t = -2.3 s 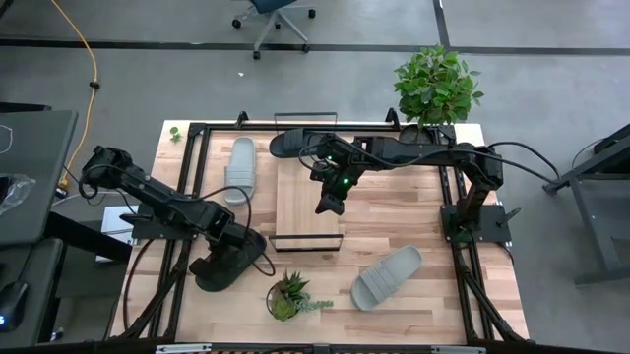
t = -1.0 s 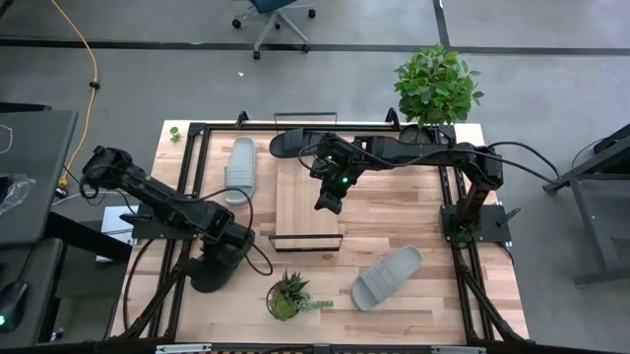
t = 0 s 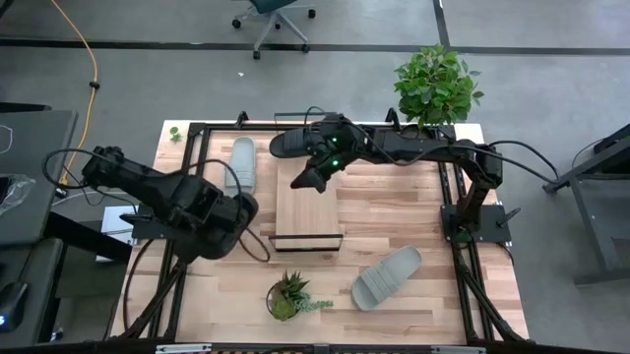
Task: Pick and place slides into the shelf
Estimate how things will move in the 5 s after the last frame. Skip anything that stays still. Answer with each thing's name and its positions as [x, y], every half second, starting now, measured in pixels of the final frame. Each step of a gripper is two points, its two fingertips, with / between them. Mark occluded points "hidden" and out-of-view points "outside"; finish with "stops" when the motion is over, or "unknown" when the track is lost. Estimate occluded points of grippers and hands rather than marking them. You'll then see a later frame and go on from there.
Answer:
black slide sandal: [226, 227] [235, 216] [243, 205] [252, 194] [252, 194] [268, 181] [269, 177] [276, 172] [284, 167] [291, 162] [317, 139]
robot's left gripper: [215, 241]/[215, 242] [226, 219]/[226, 219] [232, 210]/[232, 210] [239, 209]/[239, 209] [239, 209]/[239, 209] [255, 195]/[255, 195] [256, 194]/[256, 194] [257, 191]/[256, 192] [261, 180]/[256, 185] [258, 163]/[255, 171] [242, 146]/[241, 152]
robot's right gripper: [291, 186]/[292, 185] [283, 171]/[286, 167] [280, 161]/[283, 158] [279, 150]/[282, 146] [280, 168]/[284, 163] [279, 155]/[282, 151] [280, 158]/[283, 153] [283, 155]/[284, 154] [289, 155]/[291, 154] [301, 144]/[303, 143] [333, 123]/[335, 123]

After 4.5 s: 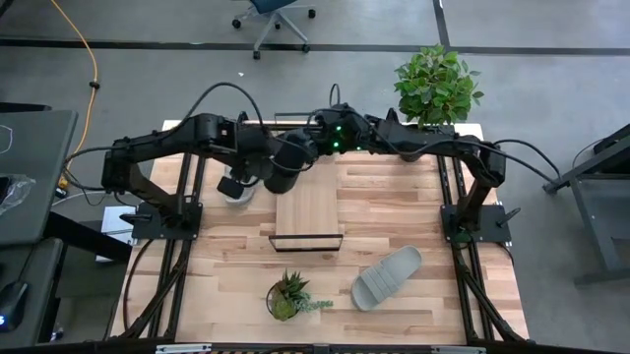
black slide sandal: [291, 162] [317, 139] [340, 138] [345, 146] [346, 155] [329, 161] [322, 154] [311, 161] [305, 164] stops
robot's left gripper: [258, 163]/[255, 171] [242, 146]/[241, 152] [233, 141]/[233, 147] [233, 141]/[233, 147] [233, 141]/[233, 147] [233, 141]/[233, 147] [235, 140]/[235, 145] [238, 147]/[238, 153] stops
robot's right gripper: [301, 144]/[303, 143] [333, 123]/[335, 123] [359, 125]/[361, 125] [387, 118]/[389, 117] [365, 148]/[367, 148] [362, 155]/[363, 156] [348, 156]/[348, 157] [338, 164]/[338, 166] [327, 161]/[327, 162] stops

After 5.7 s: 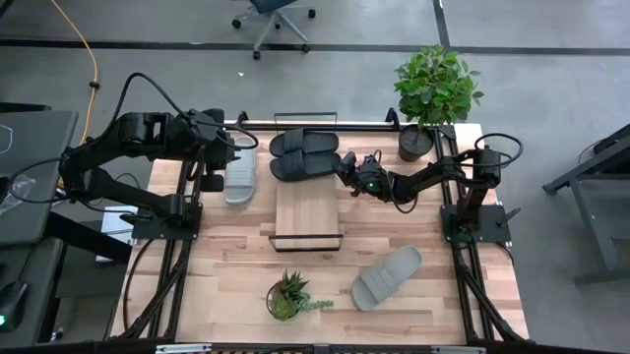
robot's right gripper: [332, 164]/[333, 166] [332, 163]/[333, 168] [332, 164]/[334, 169] [334, 165]/[337, 170] [336, 161]/[339, 167] [339, 159]/[341, 164] [337, 160]/[340, 165] [336, 161]/[339, 166] [337, 160]/[340, 165] [336, 160]/[342, 168] [341, 154]/[346, 161]

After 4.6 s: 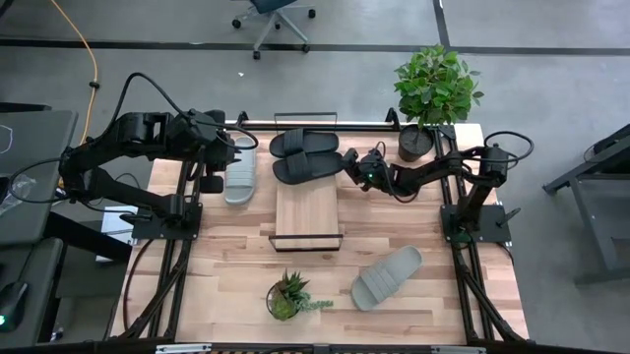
light gray slide sandal: [387, 278] [387, 278] [387, 278] [387, 278] [387, 278] [387, 278] [387, 278] [387, 278] [392, 276] [400, 265] [399, 247]
robot's right gripper: [337, 159]/[342, 167] [343, 153]/[350, 160] [351, 161]/[359, 164] [375, 198]/[383, 198] [386, 245]/[395, 241] [383, 272]/[392, 266] [378, 285]/[386, 279] [378, 284]/[384, 279] [382, 284]/[383, 282] [391, 275]/[391, 274] [390, 247]/[390, 247]

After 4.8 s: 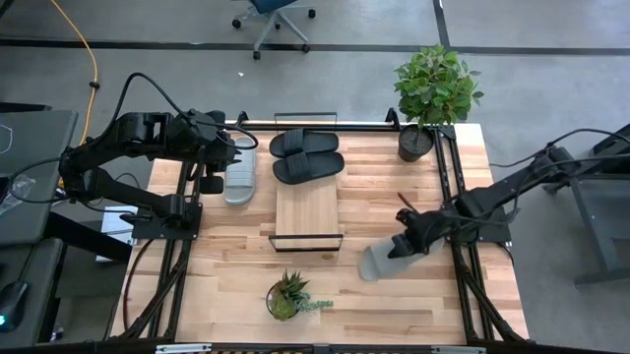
light gray slide sandal: [400, 255] [399, 236] [394, 211] [368, 196] [354, 191] [341, 187] [329, 186] [321, 192] stops
robot's right gripper: [389, 257]/[389, 257] [388, 237]/[388, 237] [382, 213]/[382, 213] [360, 196]/[360, 196] [343, 191]/[343, 191] [341, 185]/[341, 185] [318, 189]/[318, 189] [306, 196]/[306, 196] stops

